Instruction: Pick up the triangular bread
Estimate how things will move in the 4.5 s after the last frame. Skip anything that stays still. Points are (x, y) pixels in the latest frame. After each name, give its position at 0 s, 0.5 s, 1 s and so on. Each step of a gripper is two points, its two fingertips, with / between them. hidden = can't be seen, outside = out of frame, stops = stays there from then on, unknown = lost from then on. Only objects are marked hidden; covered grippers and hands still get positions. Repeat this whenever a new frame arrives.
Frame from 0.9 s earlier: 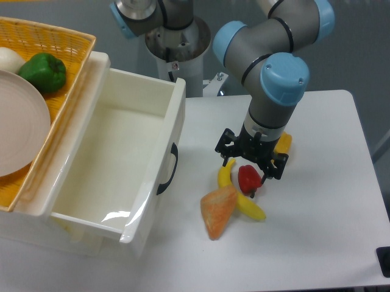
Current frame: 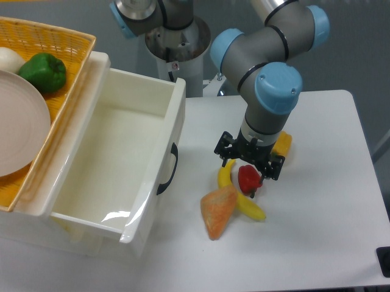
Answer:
triangular bread: (218, 210) (218, 210) (218, 210) (218, 210) (218, 211) (218, 213) (217, 216) (218, 213) (222, 194) (225, 176)
gripper: (260, 179)/(226, 164) (260, 185)/(227, 173) (256, 198)/(224, 185) (245, 205)/(214, 191) (239, 211)/(210, 196) (236, 212)/(210, 199) (224, 210)/(221, 208) (226, 207)/(224, 206) (232, 194)/(230, 193) (235, 169)/(233, 168)

